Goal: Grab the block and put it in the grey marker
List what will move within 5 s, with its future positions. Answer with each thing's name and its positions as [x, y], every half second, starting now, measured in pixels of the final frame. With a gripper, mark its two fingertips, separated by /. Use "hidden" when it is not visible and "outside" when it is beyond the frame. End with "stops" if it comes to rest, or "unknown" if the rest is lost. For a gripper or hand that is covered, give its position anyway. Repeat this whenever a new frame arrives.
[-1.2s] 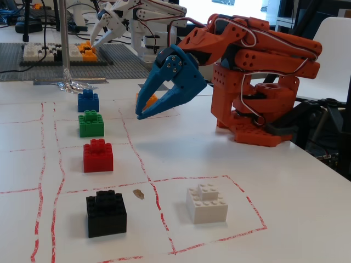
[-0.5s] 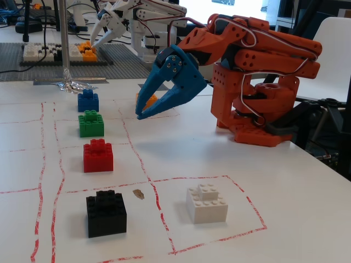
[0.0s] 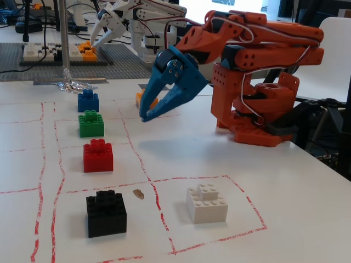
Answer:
white block: [207, 204] [207, 204] [207, 204] [207, 204] [207, 204] [207, 204] [204, 194] [189, 144] [175, 94] [162, 55] [154, 64]
blue gripper: [141, 117]/[143, 121] [166, 88]/[165, 85] [195, 118]/[194, 115] [210, 154]/[204, 143] [218, 189]/[205, 164] [220, 216]/[207, 185] [211, 218]/[203, 188] [189, 164]/[192, 139] [167, 109]/[181, 90] [148, 67]/[170, 54] [142, 71]/[163, 68]

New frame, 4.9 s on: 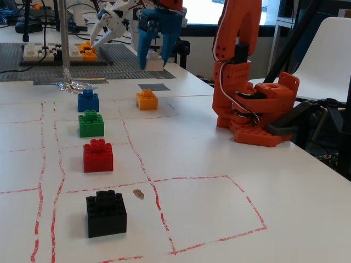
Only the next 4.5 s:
white block: [154, 62] [152, 71] [154, 79] stops
blue gripper: [143, 70]/[163, 66] [141, 78]/[161, 76] [144, 88]/[162, 85] [141, 84]/[166, 84] [152, 70]/[175, 70] [161, 62]/[169, 63] [142, 83]/[145, 87] [138, 95]/[140, 99] [138, 104]/[140, 109] [138, 114]/[139, 119]

